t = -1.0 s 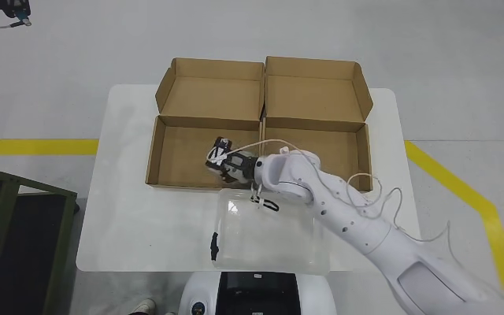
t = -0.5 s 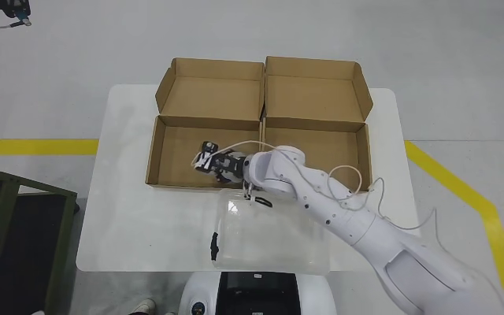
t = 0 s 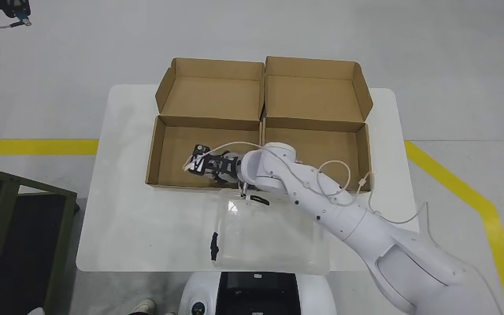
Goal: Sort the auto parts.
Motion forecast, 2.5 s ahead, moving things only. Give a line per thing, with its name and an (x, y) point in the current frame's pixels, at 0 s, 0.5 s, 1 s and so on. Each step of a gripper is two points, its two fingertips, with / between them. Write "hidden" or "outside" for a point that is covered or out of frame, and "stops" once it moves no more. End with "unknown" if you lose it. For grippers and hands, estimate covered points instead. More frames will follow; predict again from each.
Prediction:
robot's right gripper: (207, 172)/(210, 160) (206, 177)/(211, 159) (190, 167)/(199, 144) (198, 160)/(227, 112) (252, 162)/(297, 116) (317, 183)/(376, 151)

